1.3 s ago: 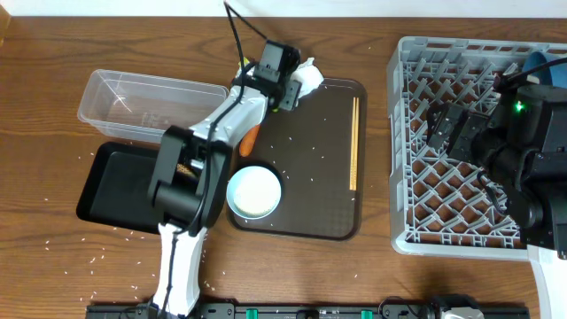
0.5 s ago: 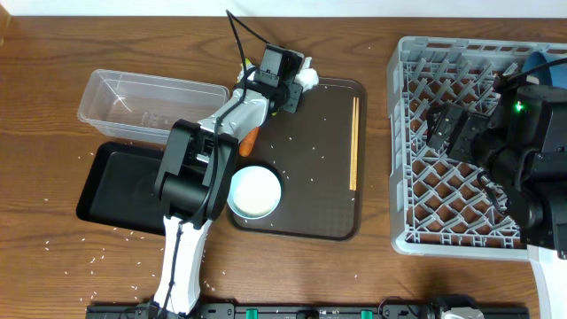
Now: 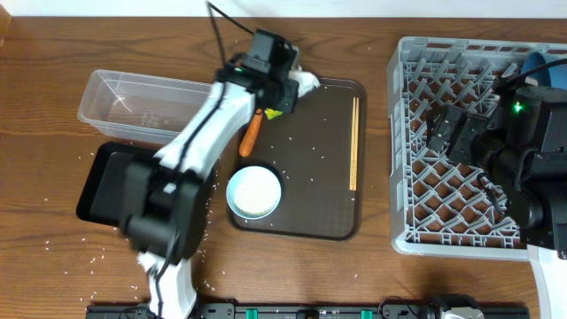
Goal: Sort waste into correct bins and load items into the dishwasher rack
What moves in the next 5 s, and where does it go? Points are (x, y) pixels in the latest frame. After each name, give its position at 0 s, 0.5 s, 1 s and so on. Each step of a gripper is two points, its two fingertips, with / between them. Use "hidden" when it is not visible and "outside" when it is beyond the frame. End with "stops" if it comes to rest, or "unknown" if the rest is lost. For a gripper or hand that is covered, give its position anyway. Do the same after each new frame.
crumpled white napkin: (298, 82) (264, 96) (231, 111) (205, 123) stops
yellow and silver wrapper: (267, 90) (267, 90) (267, 90) (267, 90) (267, 91) (267, 93) (256, 98) (206, 98) hidden hidden (159, 112)
robot's left gripper: (284, 90)/(285, 91) (195, 101)/(196, 101) (166, 113)/(195, 106) (218, 79)/(249, 79) (255, 82)/(282, 88) (269, 83)/(273, 84) (277, 79)/(278, 79) (204, 77)/(205, 76) (168, 95)/(185, 70) (174, 117)/(209, 101) (198, 145)/(237, 144)
robot's right gripper: (431, 115)/(483, 130) (431, 115)/(483, 130) (431, 116)/(483, 130) (431, 116)/(483, 130) (427, 118)/(478, 132) (425, 118)/(475, 132) (422, 120)/(472, 134) (422, 122)/(472, 136) (422, 122)/(472, 136) (422, 127)/(472, 141) (410, 129)/(443, 138)

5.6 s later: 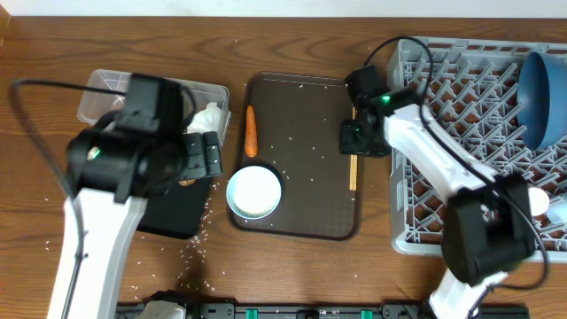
wooden chopstick: (353, 144) (353, 144) (350, 142) (346, 139) (341, 135) (395, 110) (415, 131) hidden hidden hidden hidden
wooden chopstick: (356, 144) (356, 144) (356, 144) (356, 144) (356, 144) (356, 144) (356, 144) (356, 144) (355, 144) (348, 144) (393, 126)
robot's right gripper: (344, 147)/(361, 150) (338, 151)/(350, 153) (339, 152)/(353, 153) (345, 151)/(346, 151) (342, 141)/(342, 141) (425, 119)/(425, 119) (411, 130)/(419, 131) (347, 138)/(365, 137) (347, 146)/(358, 147) (349, 149)/(349, 149) (358, 122)/(358, 122)

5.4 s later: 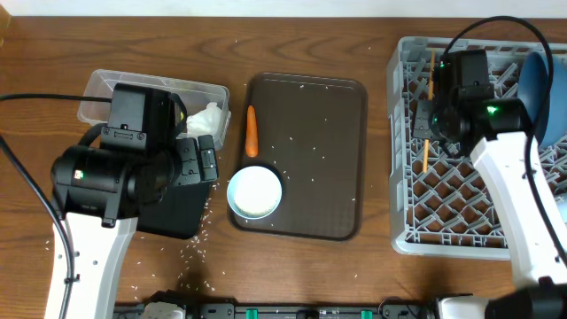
wooden chopstick: (429, 112) (415, 140) (413, 146) stops
orange carrot: (251, 131) (251, 131) (251, 131) (251, 131) hidden hidden hidden hidden hidden (159, 205) (151, 212)
robot's left gripper: (158, 161)/(211, 155) (158, 161)/(211, 155) (175, 159)/(223, 151) (229, 179)/(265, 182) (245, 136)/(278, 141) (254, 142)/(275, 146) (263, 142)/(273, 143) (255, 127)/(265, 128) (165, 184)/(174, 177) (161, 211)/(180, 183) (192, 198)/(222, 186)
robot's right gripper: (428, 122)/(428, 122) (407, 134)/(429, 136) (413, 119)/(458, 122) (415, 117)/(459, 126) (407, 120)/(449, 130) stops

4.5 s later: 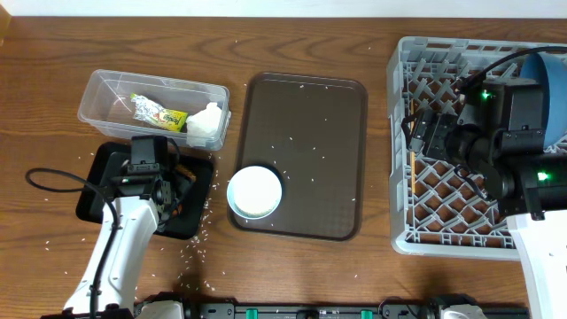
orange carrot: (159, 205) (151, 212) (146, 216) (146, 216) (146, 216) (146, 216) (146, 216) (146, 216) hidden (146, 216) (146, 216)
light blue bowl: (254, 192) (254, 192) (257, 193) (263, 193) (266, 193) (260, 190) (258, 182) (281, 180) (283, 183) (273, 175) (253, 162)
robot's left gripper: (161, 211)/(180, 183) (192, 198)/(222, 186) (223, 194)/(240, 193) (244, 194)/(254, 195) (244, 192)/(245, 192) (239, 195)/(240, 196) (229, 176)/(230, 176) (259, 179)/(260, 179) (261, 178)/(266, 179) (264, 178)/(265, 178) (256, 164)/(257, 165)

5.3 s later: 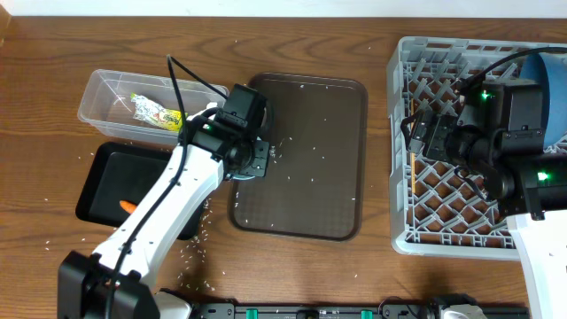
light blue bowl: (241, 154) (243, 153) (246, 153) (259, 151) (274, 149) (285, 147) (286, 147) (290, 151) (272, 157) (229, 165) (153, 185)
robot's left gripper: (251, 159)/(252, 159) (241, 160)/(244, 160) (210, 155)/(216, 154) (234, 156)/(240, 156) (248, 155)/(258, 156) (250, 144)/(263, 145) (260, 150)/(266, 151) (269, 151)/(270, 151) (279, 152)/(280, 152) (184, 169)/(186, 169) (99, 197)/(100, 196)

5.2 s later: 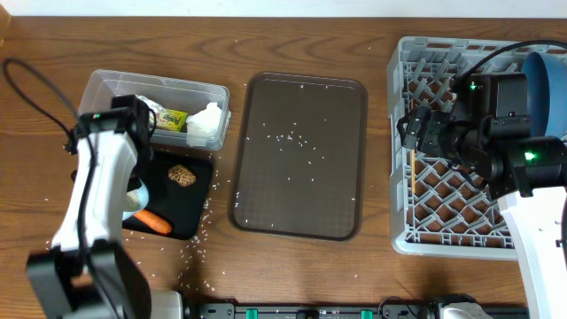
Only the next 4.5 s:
light blue bowl: (122, 193) hidden hidden hidden hidden hidden hidden hidden (293, 137) (300, 134)
robot's left gripper: (87, 205)/(88, 204) (93, 186)/(94, 186) (109, 167)/(110, 168) (107, 158)/(108, 159) (104, 158)/(105, 158) (109, 153)/(110, 154) (110, 173)/(111, 173) (205, 128)/(207, 128) (264, 127)/(265, 127) (271, 124)/(273, 124)
robot's right gripper: (401, 124)/(442, 135) (401, 121)/(442, 132) (401, 120)/(442, 132) (401, 120)/(442, 131) (401, 117)/(442, 129) (401, 117)/(442, 129) (400, 117)/(442, 129) (363, 108)/(393, 106) (314, 139)/(342, 127) (323, 117)/(323, 117)

